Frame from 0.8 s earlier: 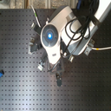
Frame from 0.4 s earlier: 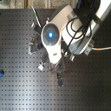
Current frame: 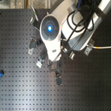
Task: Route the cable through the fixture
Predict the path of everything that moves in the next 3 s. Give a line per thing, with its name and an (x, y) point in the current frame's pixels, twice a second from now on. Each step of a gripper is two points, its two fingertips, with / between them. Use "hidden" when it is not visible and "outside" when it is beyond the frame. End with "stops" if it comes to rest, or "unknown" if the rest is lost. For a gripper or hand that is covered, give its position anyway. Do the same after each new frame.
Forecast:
white cable: (62, 40) (62, 41) (62, 43) (62, 44) (62, 46) (62, 46) (62, 46)
robot's right gripper: (53, 42)/(53, 41) (54, 43)/(54, 42) (54, 44)/(54, 43) (54, 44)/(54, 43) (54, 44)/(54, 43) (54, 43)/(55, 43) (54, 41)/(55, 40)

